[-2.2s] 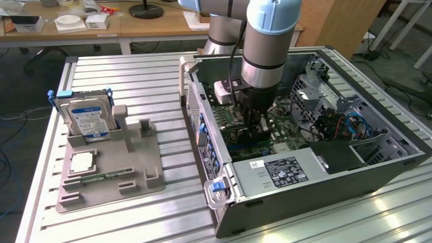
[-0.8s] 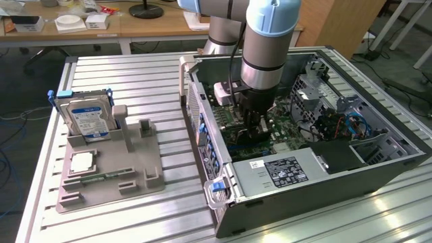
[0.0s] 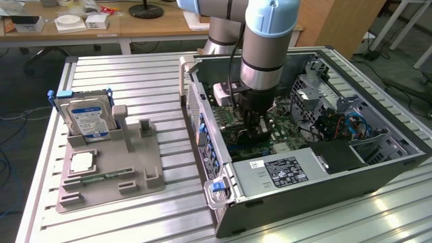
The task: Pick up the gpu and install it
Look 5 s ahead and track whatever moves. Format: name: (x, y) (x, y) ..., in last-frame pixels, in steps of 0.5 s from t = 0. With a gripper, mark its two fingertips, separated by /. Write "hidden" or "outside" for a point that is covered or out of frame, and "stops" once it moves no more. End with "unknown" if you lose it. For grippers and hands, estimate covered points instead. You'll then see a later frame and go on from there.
gripper: (247, 136)/(249, 141) (246, 138)/(249, 143) (246, 137)/(249, 143) (246, 138)/(248, 143) (245, 137)/(248, 143) (245, 135)/(249, 142) (246, 132)/(250, 139) (248, 128)/(251, 136) (250, 127)/(251, 130) stops

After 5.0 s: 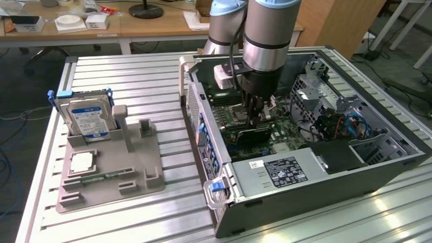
gripper: (251, 129)/(251, 129) (251, 129)/(251, 129) (250, 129)/(250, 129) (248, 130)/(248, 130) (243, 131)/(243, 131) (239, 132)/(239, 132) (235, 132)/(235, 133) stops

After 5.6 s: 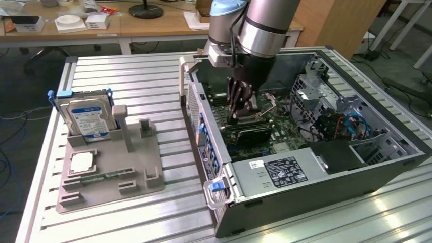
gripper: (232, 125)/(232, 125) (228, 122)/(228, 122) (225, 122)/(225, 122) (223, 121)/(223, 121) (217, 121)/(218, 121) (217, 121)/(217, 121) stops

